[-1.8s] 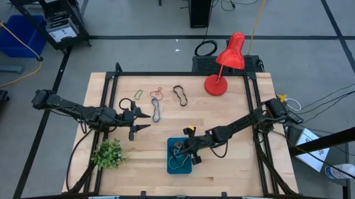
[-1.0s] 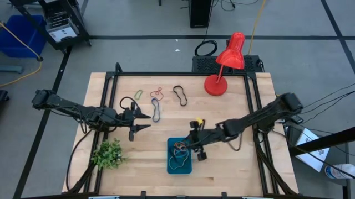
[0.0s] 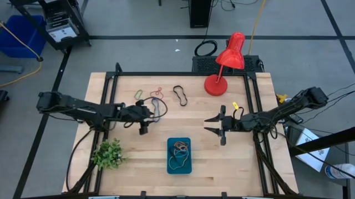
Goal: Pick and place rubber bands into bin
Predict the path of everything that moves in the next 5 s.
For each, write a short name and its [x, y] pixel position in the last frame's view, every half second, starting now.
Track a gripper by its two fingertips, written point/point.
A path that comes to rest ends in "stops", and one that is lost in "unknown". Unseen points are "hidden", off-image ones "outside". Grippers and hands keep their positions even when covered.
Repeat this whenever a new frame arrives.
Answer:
blue rubber band: [156, 110] [156, 110] [156, 110] [157, 110] [167, 118] [161, 125] [171, 145] [178, 151] [179, 154] stops
robot's left gripper: [154, 114]/[155, 120] [158, 117]/[158, 123] [159, 118]/[159, 122] [161, 119]/[161, 119] [167, 116]/[167, 116] [158, 120]/[158, 120] [171, 145]/[171, 145] [181, 155]/[181, 156] stops

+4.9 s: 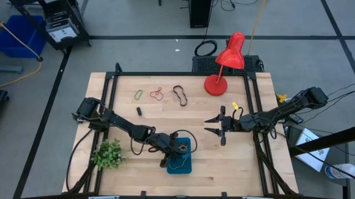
robot's left gripper: [183, 155]/[182, 157] [182, 156]/[181, 158] [183, 154]/[181, 160] [168, 139]/[164, 148] [144, 109]/[146, 118] [138, 109]/[142, 116] [137, 109]/[141, 116] [139, 109]/[141, 114] [140, 112]/[140, 113] [140, 113]/[140, 113] [146, 113]/[146, 114]

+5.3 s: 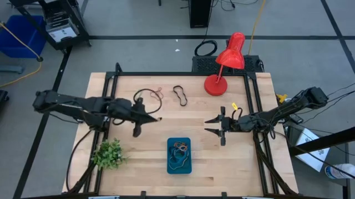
small black rubber band: [159, 119] [165, 130] [171, 141] [176, 151] [175, 151] stops
robot's left gripper: [155, 119]/[155, 120] [163, 140]/[163, 140] [171, 150]/[171, 151] [174, 152]/[174, 153] [176, 148]/[175, 150] [177, 143]/[174, 152] [171, 117]/[169, 129] [147, 108]/[146, 119] [137, 101]/[138, 112] stops
robot's right gripper: [204, 128]/[205, 122] [204, 128]/[204, 122] [204, 128]/[205, 123] [204, 128]/[205, 123] [204, 128]/[205, 123] [204, 128]/[205, 123] [204, 129]/[205, 123] [204, 128]/[205, 123] [201, 120]/[202, 114] [186, 112]/[187, 107] [183, 107]/[184, 102]

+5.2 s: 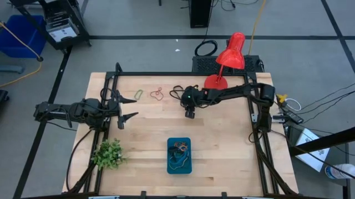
large black rubber band: [180, 96] [180, 96] [180, 96] [182, 97] [181, 112] [176, 138] [175, 150] [176, 152] stops
robot's right gripper: [183, 107]/[184, 102] [184, 106]/[184, 103] [184, 105]/[184, 105] [181, 97]/[181, 97] [180, 108]/[180, 108] [174, 141]/[174, 141] [173, 153]/[173, 153] [177, 159]/[177, 159] [178, 160]/[177, 158] [181, 160]/[180, 153] [194, 147]/[193, 140]

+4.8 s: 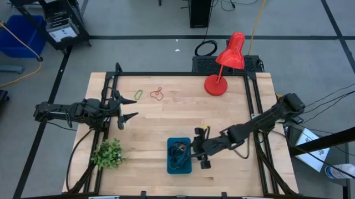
green rubber band: [138, 95] [138, 95] hidden [138, 95] hidden hidden hidden hidden [150, 103] [160, 121] [172, 144]
robot's left gripper: [137, 102]/[139, 112] [139, 100]/[141, 110] [137, 87]/[141, 91] [132, 88]/[135, 89] [132, 94]/[135, 95] [132, 96]/[136, 97] [135, 96]/[135, 96] [141, 85]/[141, 85] [148, 93]/[148, 93] [163, 124]/[163, 124] [174, 142]/[174, 142]
robot's right gripper: [188, 155]/[187, 148] [199, 141]/[199, 134] [202, 138]/[201, 131] stops

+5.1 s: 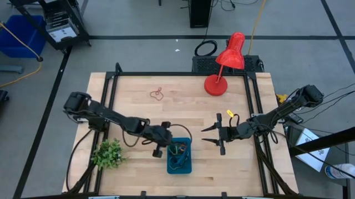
robot's left gripper: [174, 143]/[174, 143] [175, 143]/[174, 144] [175, 143]/[174, 144] [174, 138]/[173, 144] [162, 110]/[163, 118] [147, 88]/[151, 93] [149, 86]/[154, 90] [154, 90]/[159, 93] [154, 91]/[158, 95] [156, 92]/[157, 93] [157, 90]/[157, 90]

